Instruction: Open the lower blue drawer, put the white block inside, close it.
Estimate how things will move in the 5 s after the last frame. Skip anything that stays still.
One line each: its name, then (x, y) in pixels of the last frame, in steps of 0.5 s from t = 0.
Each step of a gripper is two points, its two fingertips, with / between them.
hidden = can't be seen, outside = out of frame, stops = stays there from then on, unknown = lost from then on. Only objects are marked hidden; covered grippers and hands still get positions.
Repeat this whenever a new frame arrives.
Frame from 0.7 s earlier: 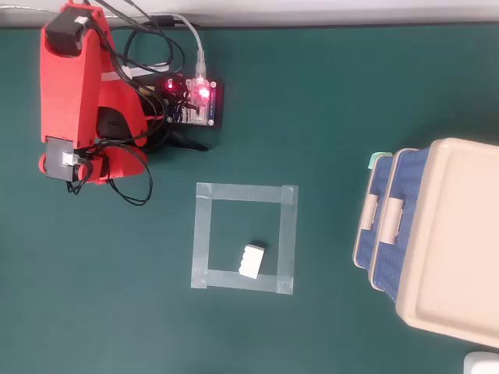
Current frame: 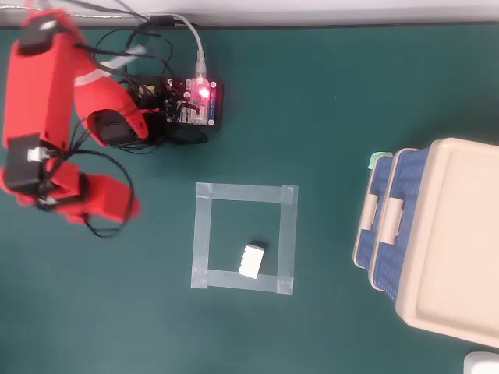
white block: (252, 261) (252, 261) (252, 261) (252, 261) (252, 261) (252, 261) (252, 261) hidden hidden (228, 254) (293, 238)
blue drawer with beige handle: (416, 221) (416, 221) (405, 219) (391, 216) (377, 213) (345, 210) (336, 209) stops
gripper: (106, 205)/(132, 202) (272, 209)/(289, 208) (346, 209)/(353, 203) (381, 216)/(386, 213) (361, 210)/(363, 210) (288, 211)/(292, 212) (237, 227)/(247, 231) (247, 266)/(267, 273) (249, 265)/(269, 268) (242, 255)/(252, 257) (265, 268)/(276, 272)

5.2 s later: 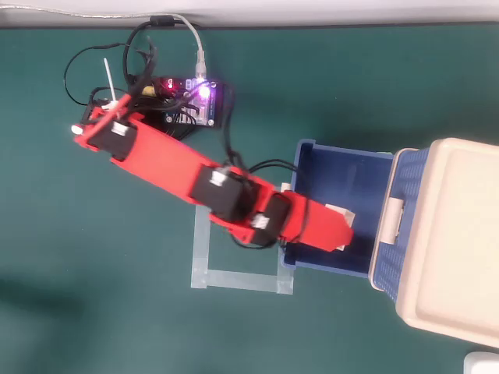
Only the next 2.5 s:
blue drawer with beige handle: (336, 209) (336, 209) (337, 209) (400, 219) (416, 221) (416, 221)
gripper: (326, 233)/(339, 236) (320, 217)/(343, 221) (239, 191)/(263, 191) (349, 215)/(373, 213) (269, 214)/(295, 215) (101, 209)/(126, 210)

